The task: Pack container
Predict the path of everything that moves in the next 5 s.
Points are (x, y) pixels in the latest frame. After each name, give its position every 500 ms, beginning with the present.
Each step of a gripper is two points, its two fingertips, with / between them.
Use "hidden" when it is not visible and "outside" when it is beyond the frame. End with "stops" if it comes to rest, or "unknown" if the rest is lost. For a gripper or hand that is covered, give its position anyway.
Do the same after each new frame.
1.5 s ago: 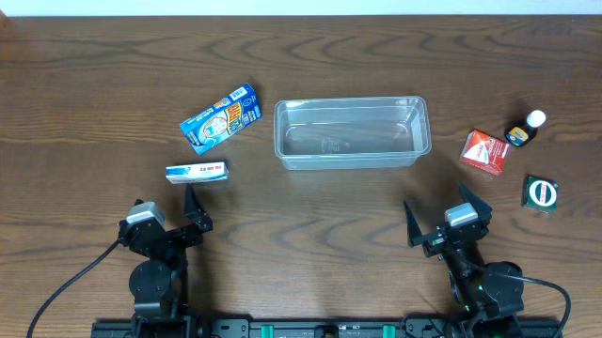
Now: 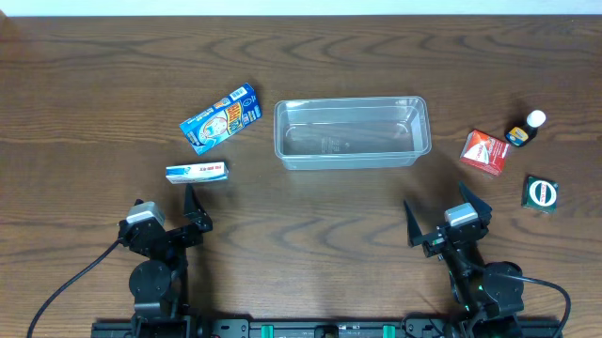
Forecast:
robot's left gripper: (141, 199)/(189, 186) (141, 199)/(189, 186) (141, 199)/(189, 186) (141, 199)/(189, 186) (141, 199)/(189, 186) (141, 199)/(189, 186) (148, 189)/(197, 181) (148, 137)/(206, 142) (170, 66)/(220, 80) (176, 70)/(222, 90) (181, 68)/(222, 96)

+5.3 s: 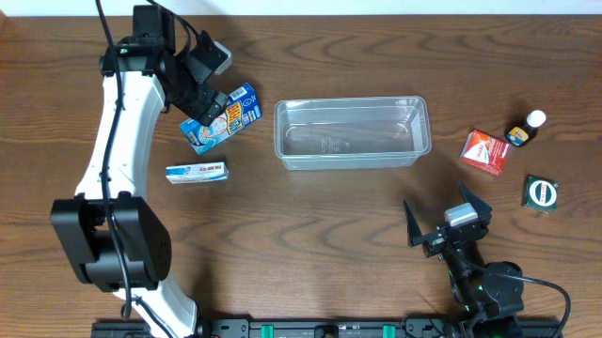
blue KoolFever box: (220, 118) (220, 118) (220, 118) (220, 118) (221, 118) (220, 117) (215, 101) (248, 86) (296, 88) (314, 108) (316, 133)
robot's left gripper: (192, 83)/(222, 109) (200, 97)/(225, 119) (206, 107)/(220, 119) (207, 110)/(219, 121) (209, 112)/(217, 119) (206, 110)/(212, 115) (207, 92)/(213, 98) (239, 65)/(245, 73) (297, 80)/(299, 84) (319, 81)/(322, 90) (323, 89)/(326, 97)

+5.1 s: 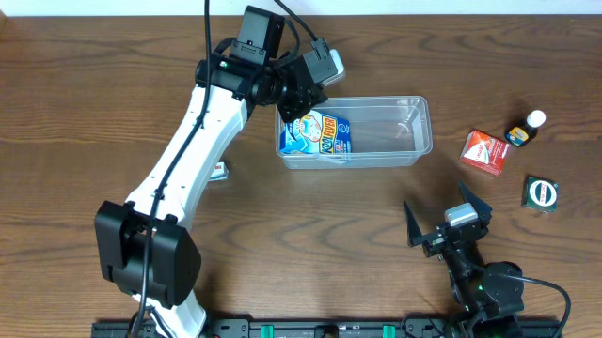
small white medicine box: (197, 173) (197, 173) (197, 173) (197, 173) (197, 173) (197, 173) (197, 173) (197, 173) (197, 173) (196, 168) (185, 142)
robot's left gripper: (323, 89)/(326, 98) (311, 96)/(312, 96) (275, 102)/(276, 102) (277, 112)/(278, 112) (259, 112)/(259, 112) (166, 123)/(193, 110) (179, 177)/(198, 150) (188, 179)/(202, 150) (193, 182)/(201, 163) (195, 176)/(199, 167) (185, 148)/(194, 141)

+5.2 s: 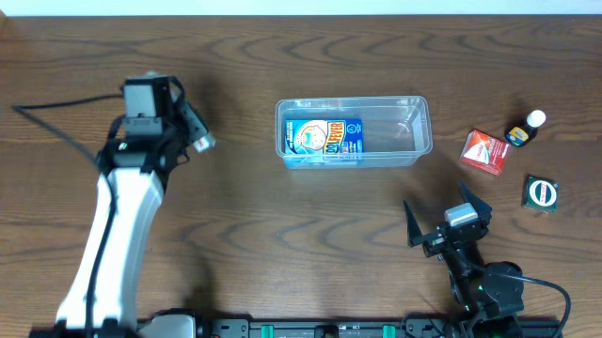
small white medicine box: (182, 133) (248, 121) (314, 109) hidden hidden hidden hidden hidden (317, 128) stops
robot's left gripper: (183, 122)/(192, 116) (253, 94)/(263, 96) (316, 112)/(320, 115) (328, 92)/(330, 94) (332, 114)/(334, 116) (326, 116)/(327, 118) (321, 116)/(322, 118) (316, 117)/(319, 129) (310, 116)/(314, 129) (310, 121)/(311, 124) (309, 124)/(309, 125)

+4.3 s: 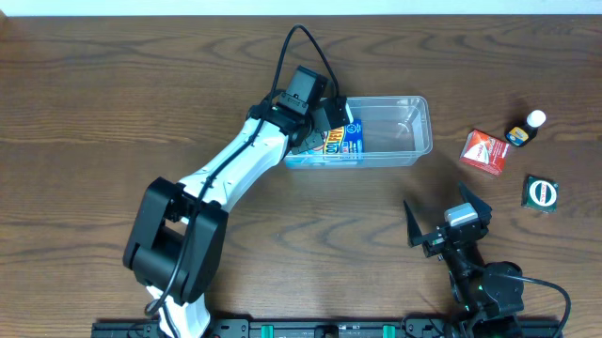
robot's left gripper: (310, 122)/(311, 126) (309, 124)/(309, 125) (302, 89)/(306, 92) (147, 82)/(195, 65) (129, 92)/(175, 70) stops
robot's right gripper: (407, 203)/(457, 184) (407, 203)/(456, 184) (407, 203)/(457, 184) (407, 203)/(457, 184) (407, 203)/(456, 184) (436, 186)/(493, 177) (500, 124)/(566, 114) (478, 118)/(523, 118) (478, 125)/(523, 138) (474, 130)/(517, 146) (465, 141)/(506, 155)

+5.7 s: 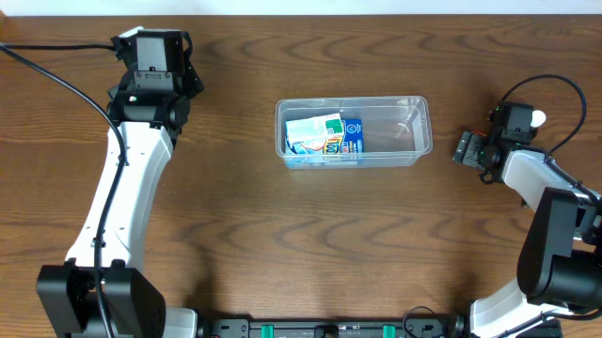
red medicine box: (484, 150) (471, 131) (457, 112) (406, 111) (385, 123) (382, 133) (384, 142) (386, 150) stops
robot's right gripper: (466, 149)/(502, 160) (472, 145)/(506, 156) (451, 113)/(492, 119) (368, 116)/(406, 112) (363, 127)/(400, 125) (374, 129)/(410, 128) (370, 131)/(406, 130) (368, 133)/(407, 130) (390, 115)/(417, 114) (406, 130)/(406, 130) (400, 141)/(400, 141)

